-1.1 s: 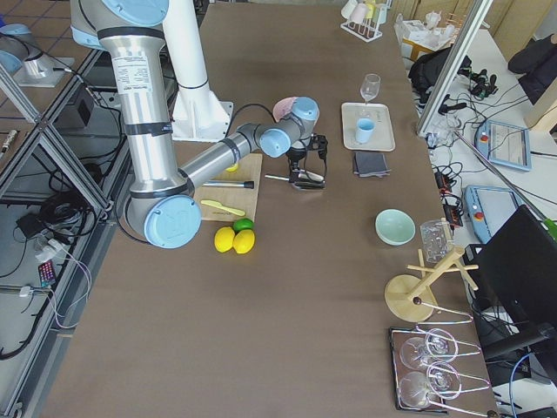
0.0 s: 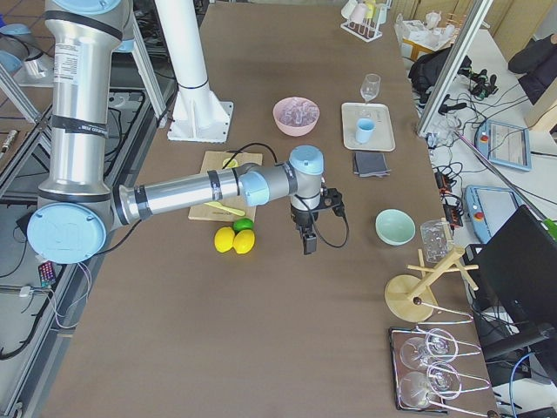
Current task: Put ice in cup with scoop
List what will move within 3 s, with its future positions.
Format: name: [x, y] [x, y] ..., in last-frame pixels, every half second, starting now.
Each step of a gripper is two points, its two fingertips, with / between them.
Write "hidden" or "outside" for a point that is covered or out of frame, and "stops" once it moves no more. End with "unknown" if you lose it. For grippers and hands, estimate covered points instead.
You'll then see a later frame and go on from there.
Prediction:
robot's right gripper: [299, 230]/[307, 252] [293, 267]/[297, 297] [288, 278]/[288, 310] [291, 276]/[289, 308] [292, 281]/[291, 313] stops

